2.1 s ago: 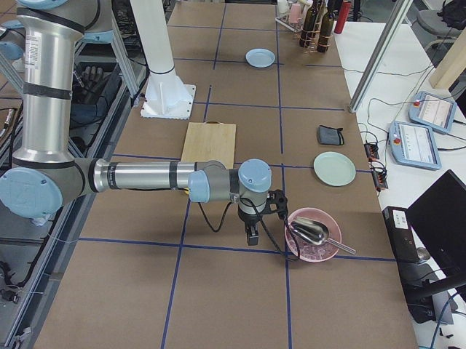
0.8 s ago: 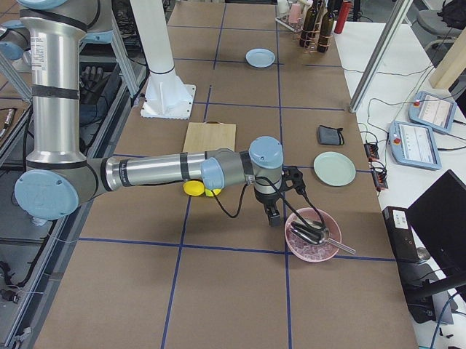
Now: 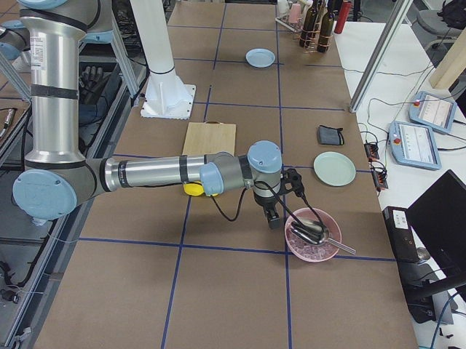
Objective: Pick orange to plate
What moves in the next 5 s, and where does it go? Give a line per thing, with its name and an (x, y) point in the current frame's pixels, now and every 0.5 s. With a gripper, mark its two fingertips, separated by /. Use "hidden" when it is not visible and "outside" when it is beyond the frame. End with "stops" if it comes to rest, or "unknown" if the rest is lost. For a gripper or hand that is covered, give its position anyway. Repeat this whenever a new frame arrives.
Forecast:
light blue plate: (260, 57) (260, 57) (260, 57) (260, 57) (260, 57) (260, 58) (258, 59) (259, 69) (261, 83) (262, 97) (262, 103)
robot's left gripper: (277, 0)/(269, 5) (270, 27)/(266, 32) (264, 41)/(262, 47) (262, 47)/(260, 52) (262, 50)/(261, 54) (262, 51)/(260, 54) (261, 53)/(261, 53) (262, 55)/(262, 55) (268, 72)/(268, 72) (263, 91)/(263, 91) (261, 94)/(261, 95)

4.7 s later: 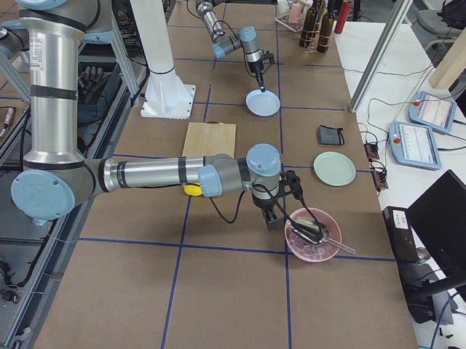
robot's left gripper: (262, 93)/(262, 93) (261, 94)/(261, 95) (266, 73)/(264, 79) (277, 31)/(272, 38) outside/(270, 6) outside outside stops
robot's right gripper: (262, 203)/(270, 226) (262, 202)/(270, 225) (263, 201)/(272, 223) (265, 198)/(273, 221) (265, 189)/(274, 211) (271, 171)/(281, 192) (268, 157)/(276, 173) (262, 153)/(267, 167) (263, 157)/(268, 171) (260, 157)/(266, 171) (258, 161)/(263, 175)

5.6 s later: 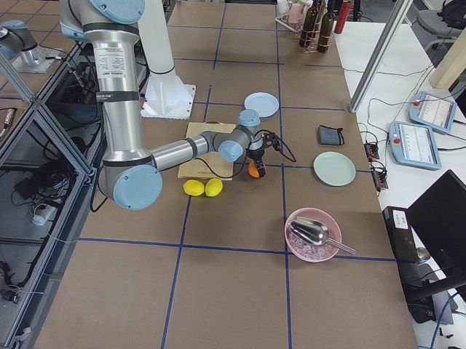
orange: (256, 169) (258, 142) (260, 117) (261, 108) (261, 100) stops
robot's right gripper: (257, 163)/(262, 176) (257, 150)/(262, 162) (261, 112)/(264, 123) (266, 97)/(267, 105) (263, 99)/(263, 107) (263, 99)/(264, 107) (267, 89)/(268, 99) (277, 90)/(282, 101) (296, 121)/(307, 133) (284, 173)/(295, 190) (255, 214)/(263, 235)

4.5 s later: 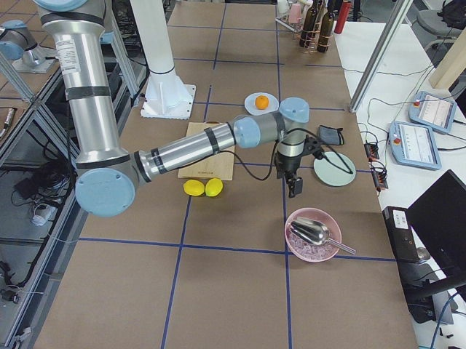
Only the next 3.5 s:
robot's right gripper: (280, 178)/(292, 196) (254, 215)/(261, 237) (249, 223)/(253, 248) stops

